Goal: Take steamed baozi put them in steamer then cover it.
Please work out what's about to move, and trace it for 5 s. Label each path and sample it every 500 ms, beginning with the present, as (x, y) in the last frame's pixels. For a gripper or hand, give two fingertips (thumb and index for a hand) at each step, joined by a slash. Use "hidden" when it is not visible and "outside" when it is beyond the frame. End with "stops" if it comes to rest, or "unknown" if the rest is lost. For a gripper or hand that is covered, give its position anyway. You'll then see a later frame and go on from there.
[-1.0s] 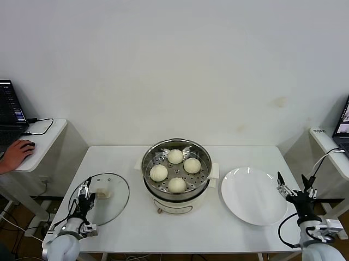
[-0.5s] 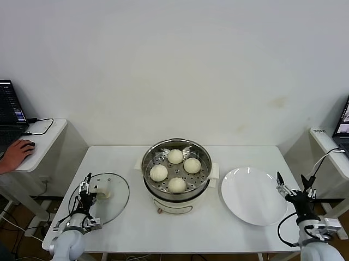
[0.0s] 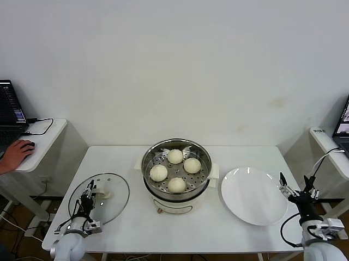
glass lid with cream handle: (99, 199) (96, 198) (90, 193) (88, 185) (115, 172) (150, 163) (173, 162) (177, 165) stops
human hand: (14, 145)/(30, 141) (12, 145)/(21, 140) (12, 145)/(23, 140) (14, 144)/(25, 139) (14, 144)/(25, 140) (13, 145)/(24, 140) (11, 145)/(21, 140) (4, 145)/(10, 137) outside outside outside
robot's left gripper: (94, 178)/(97, 185) (93, 183)/(94, 184) (88, 175)/(88, 176) (78, 167)/(79, 168) (100, 153)/(101, 155) (140, 142)/(140, 143) (169, 137)/(169, 139) (174, 144)/(175, 145) (176, 146)/(176, 147) (177, 146)/(178, 148) (178, 142)/(179, 154)

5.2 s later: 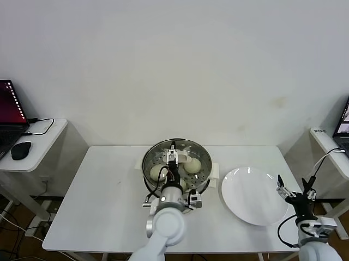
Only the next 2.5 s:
robot's left gripper: (177, 142)/(179, 157) (165, 144)/(170, 161) (120, 148)/(136, 163) (97, 183)/(121, 190) (91, 201)/(115, 204) (90, 205)/(114, 208)
robot's right gripper: (305, 180)/(282, 176) (303, 182)/(281, 178) (286, 186)/(264, 184) (267, 195)/(246, 195) (261, 200)/(241, 201) (263, 199)/(242, 200)

